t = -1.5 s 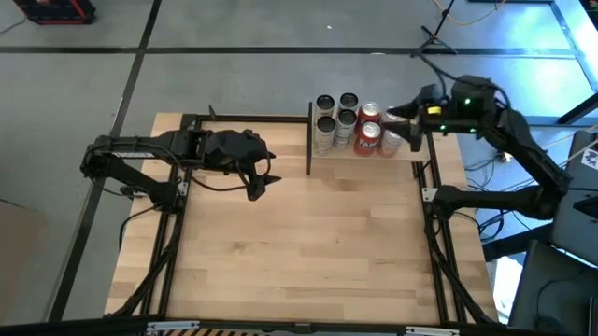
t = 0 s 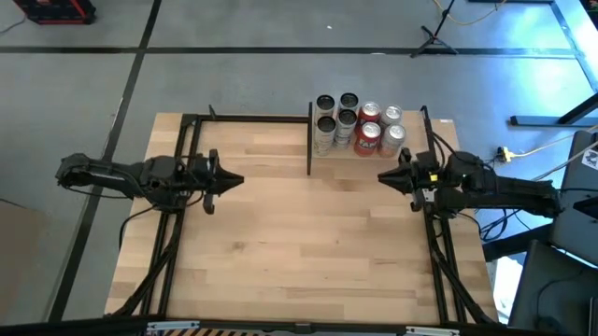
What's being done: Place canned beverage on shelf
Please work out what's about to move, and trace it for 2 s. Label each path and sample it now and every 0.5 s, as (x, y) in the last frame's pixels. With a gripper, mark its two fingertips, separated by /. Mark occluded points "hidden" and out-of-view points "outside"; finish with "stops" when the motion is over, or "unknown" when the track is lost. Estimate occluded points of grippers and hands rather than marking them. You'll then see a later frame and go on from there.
robot's left gripper: (245, 178)/(245, 180) (238, 187)/(238, 189) (237, 190)/(236, 192) stops

